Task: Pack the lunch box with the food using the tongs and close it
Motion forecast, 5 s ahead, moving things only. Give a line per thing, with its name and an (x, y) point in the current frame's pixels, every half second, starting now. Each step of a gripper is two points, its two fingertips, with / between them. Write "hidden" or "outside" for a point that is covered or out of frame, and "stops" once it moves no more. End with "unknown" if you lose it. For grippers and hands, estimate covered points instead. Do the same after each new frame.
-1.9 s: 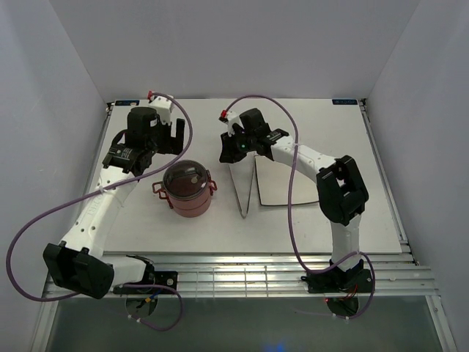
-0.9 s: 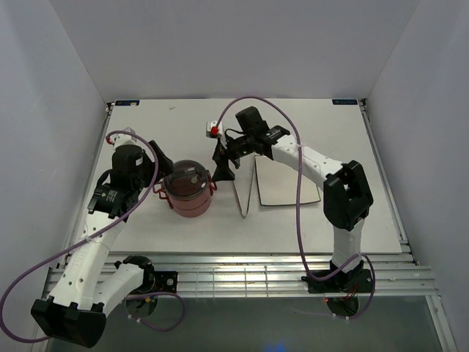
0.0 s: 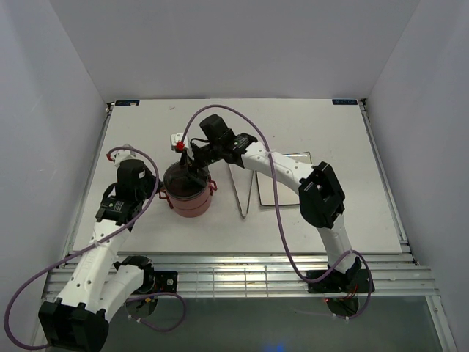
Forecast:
red lunch box with dark lid: (188, 188) (189, 188) (192, 184) (195, 181) (197, 180) (196, 179) (193, 178) (190, 176) stops
robot's left gripper: (158, 179)/(158, 179) (160, 184)/(160, 184) (164, 175)/(164, 175) (169, 170)/(169, 170) (178, 182)/(178, 182) (169, 170)/(169, 170) (169, 165)/(169, 165) (168, 165)/(168, 165) (159, 162)/(159, 162) (155, 156)/(155, 155) (173, 153)/(173, 153)
robot's right gripper: (182, 187)/(180, 165) (179, 180)/(179, 174) (181, 174)/(182, 168) (183, 173)/(184, 167) (183, 170)/(183, 165) (184, 170)/(184, 165) (184, 169)/(185, 164) (179, 166)/(181, 162) (176, 161)/(179, 158) (188, 173)/(197, 157) (217, 186)/(221, 174)

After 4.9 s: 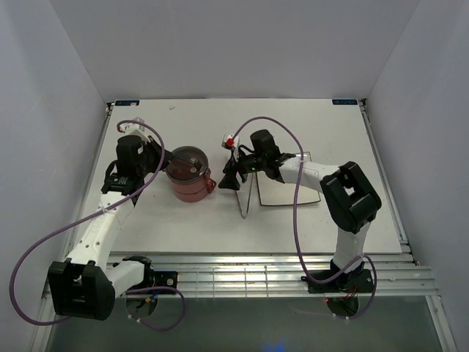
red lunch box with dark lid: (189, 175) (189, 175) (189, 175) (188, 173) (187, 172) (186, 172) (184, 170) (182, 169) (181, 169) (181, 167) (181, 164)
robot's left gripper: (170, 153)/(171, 153) (174, 155)/(175, 155) (174, 156)/(175, 155) (174, 156)/(175, 156) (174, 159)/(174, 158) (173, 159)/(174, 159) (165, 155)/(171, 152) (164, 156)/(170, 153) (161, 157)/(168, 154) (158, 152)/(164, 149) (160, 146)/(165, 143)
robot's right gripper: (218, 186)/(222, 173) (215, 184)/(218, 176) (212, 185)/(214, 175) (209, 182)/(210, 179) (208, 181)/(209, 181) (207, 180)/(207, 180) (203, 181)/(203, 181) (201, 181)/(201, 181) (200, 183)/(205, 174) (200, 183)/(203, 175) (199, 179)/(199, 179)

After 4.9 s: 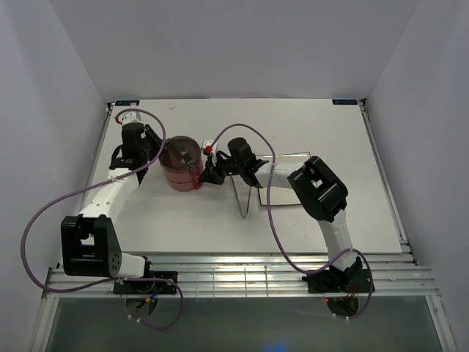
robot's left gripper: (160, 146)/(165, 143) (159, 146)/(166, 142) (153, 149)/(159, 145) (168, 133)/(168, 133) (173, 138)/(173, 138) (168, 141)/(168, 141) (166, 152)/(166, 152) (176, 118)/(178, 118) (179, 126)/(189, 141) (186, 138)/(191, 155) (186, 142)/(189, 157)
robot's right gripper: (199, 179)/(199, 179) (199, 180)/(201, 175) (206, 181)/(209, 174) (210, 176)/(210, 176) (200, 180)/(200, 180) (205, 174)/(205, 174) (219, 163)/(220, 162) (216, 176)/(223, 171) (217, 178)/(225, 169) stops

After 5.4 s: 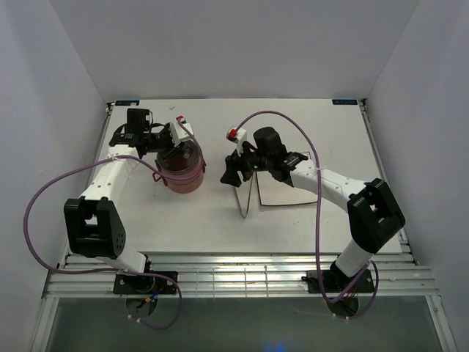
red lunch box with dark lid: (181, 166) (179, 174) (179, 178) (178, 178) stops
robot's left gripper: (183, 145)/(185, 151) (180, 153)/(186, 163) (180, 158)/(183, 164) (180, 157)/(183, 163) stops
robot's right gripper: (221, 180)/(228, 170) (213, 161)/(220, 155) (216, 159)/(216, 159) (198, 172)/(198, 172) (204, 175)/(204, 175) (206, 166)/(206, 166) (215, 154)/(215, 154) (198, 168)/(198, 168) (206, 165)/(206, 165) (197, 160)/(197, 160) (198, 167)/(198, 167)

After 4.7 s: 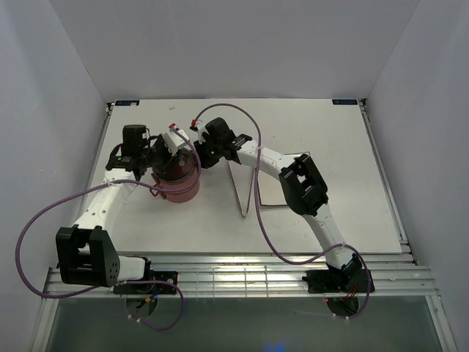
robot's left gripper: (177, 155)/(181, 160) (178, 155)/(182, 161) (179, 155)/(183, 160) (181, 153)/(185, 159) (182, 153)/(185, 159) (182, 154)/(185, 159) (182, 153)/(185, 159) (171, 149)/(187, 167) (160, 140)/(182, 143) (173, 145)/(191, 146) (164, 135)/(182, 134)
robot's right gripper: (196, 167)/(196, 167) (205, 162)/(205, 162) (199, 158)/(199, 158) (206, 174)/(206, 174) (208, 152)/(208, 152) (201, 169)/(201, 169) (204, 179)/(204, 179) (212, 160)/(216, 156) (196, 160)/(198, 140) (193, 169)/(189, 148) (185, 163)/(181, 142)

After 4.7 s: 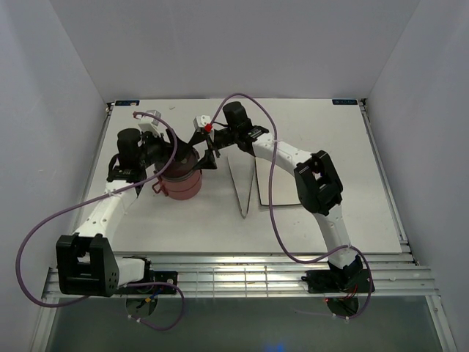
robot's left gripper: (176, 145)/(191, 146) (143, 131)/(160, 122) (131, 173)/(137, 160) (139, 185)/(140, 179) (151, 180)/(151, 180) (151, 179)/(151, 179) (152, 178)/(152, 178) (160, 182)/(160, 182) (146, 175)/(146, 175) (152, 174)/(152, 174) (156, 171)/(156, 171)
robot's right gripper: (191, 168)/(187, 147) (180, 161)/(176, 140) (178, 158)/(176, 149) (181, 160)/(181, 154) stops

